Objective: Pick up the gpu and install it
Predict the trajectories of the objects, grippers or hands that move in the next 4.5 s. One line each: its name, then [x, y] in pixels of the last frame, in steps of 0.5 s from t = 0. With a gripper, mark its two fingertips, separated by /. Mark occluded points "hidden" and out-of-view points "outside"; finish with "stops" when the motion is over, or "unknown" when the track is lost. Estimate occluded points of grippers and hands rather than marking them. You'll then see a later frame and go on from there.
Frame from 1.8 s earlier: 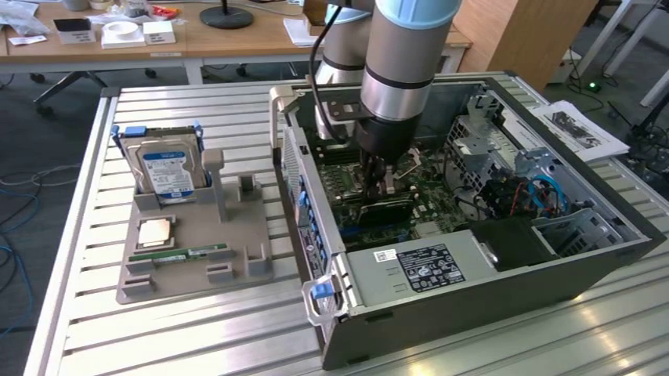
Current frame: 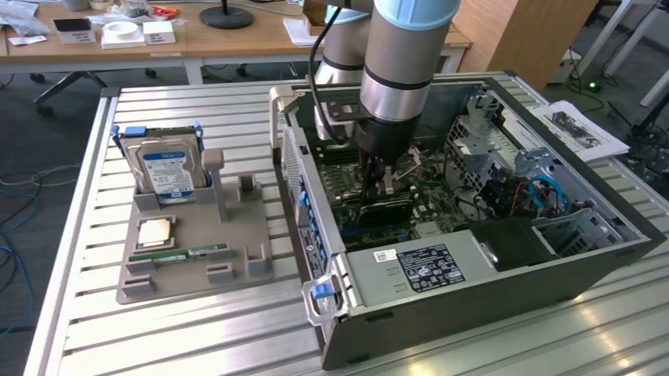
robot gripper: [368, 205]/[367, 201] [372, 204]/[371, 200] [373, 204]/[372, 200] [373, 204]/[372, 200] [376, 195]/[374, 191] [377, 188]/[376, 183] [377, 186]/[376, 182] [377, 186]/[376, 182] [378, 183]/[377, 179] [379, 180]/[378, 175]

